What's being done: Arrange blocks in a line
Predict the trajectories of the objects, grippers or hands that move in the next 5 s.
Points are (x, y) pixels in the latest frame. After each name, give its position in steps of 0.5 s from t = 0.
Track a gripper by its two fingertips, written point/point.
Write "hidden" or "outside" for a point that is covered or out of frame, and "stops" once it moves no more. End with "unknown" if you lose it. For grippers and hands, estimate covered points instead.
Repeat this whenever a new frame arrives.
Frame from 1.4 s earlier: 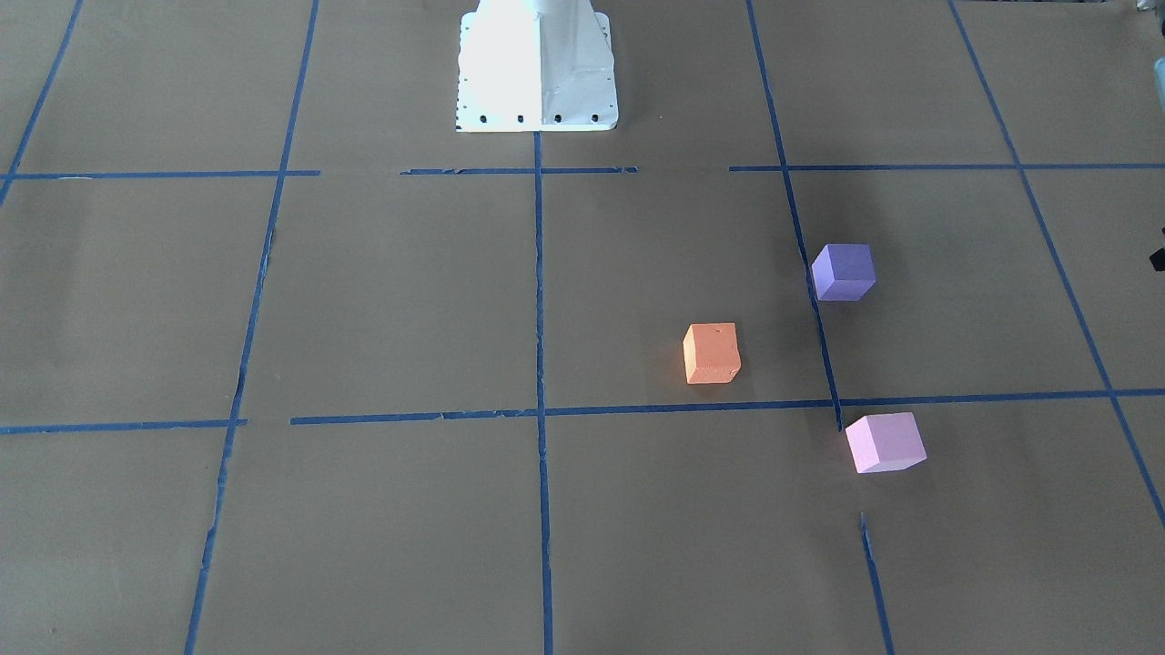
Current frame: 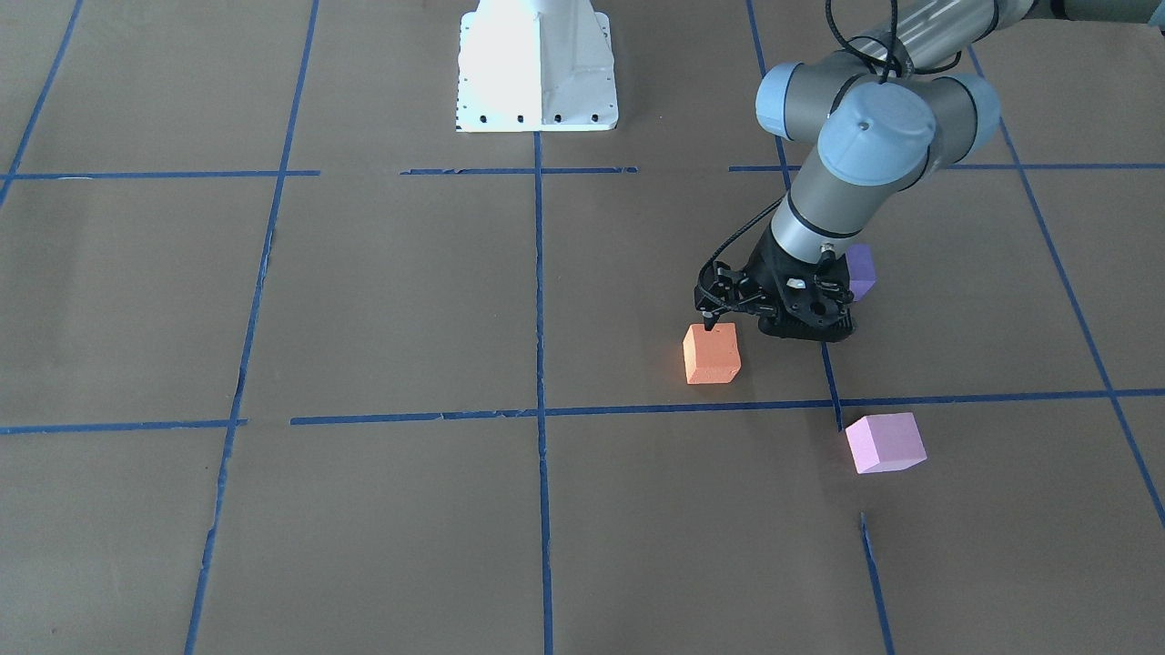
orange block: (712, 353) (712, 353) (712, 353) (715, 354) (722, 355) (729, 356) (781, 354) (858, 351) (882, 353) (877, 358) (873, 363)
robot's left gripper: (775, 335)/(706, 326) (754, 342)/(686, 338) (741, 339)/(676, 336) (741, 347)/(677, 345) (736, 359)/(677, 358) (724, 359)/(685, 358) (832, 356)/(791, 355) (907, 350)/(866, 347) (882, 360)/(845, 358) (885, 367)/(849, 365) (882, 370)/(847, 369)

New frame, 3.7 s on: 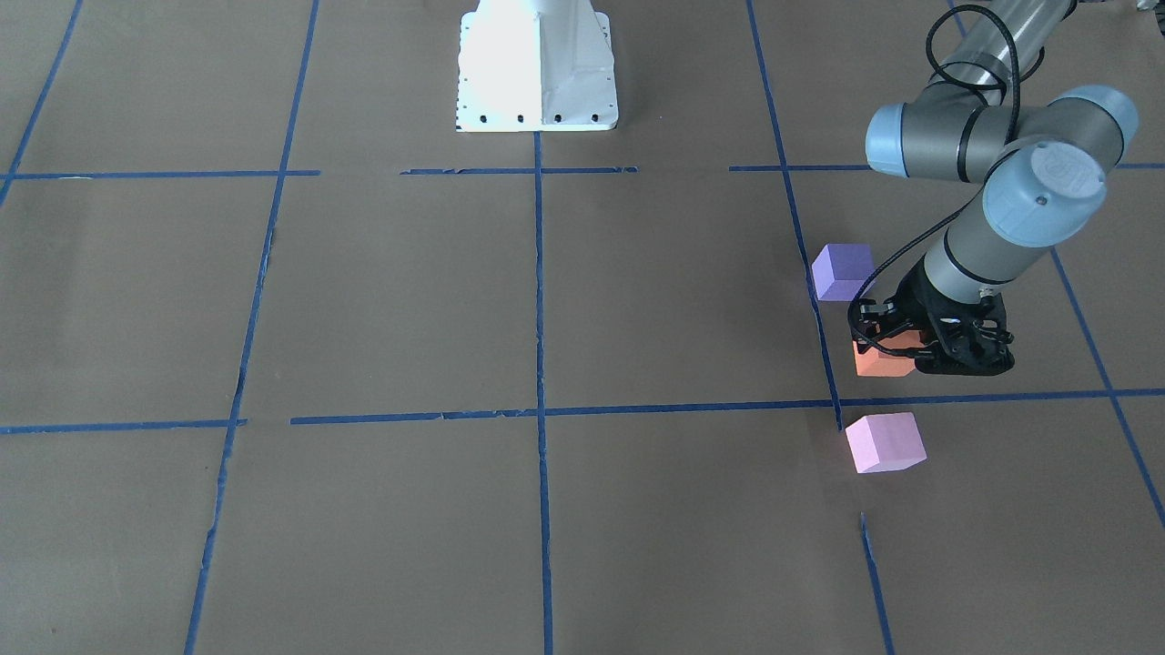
orange block: (885, 349) (880, 354) (876, 360) (871, 363) (863, 359) (864, 357) stops
robot's left gripper: (899, 353)/(860, 351) (882, 362)/(845, 360) (885, 369)/(849, 368) (879, 369)/(844, 369) (870, 366)/(836, 365) (874, 363)/(840, 362) (879, 361)/(838, 360) (887, 355)/(826, 350) (988, 328)/(919, 323) outside/(1100, 302) outside

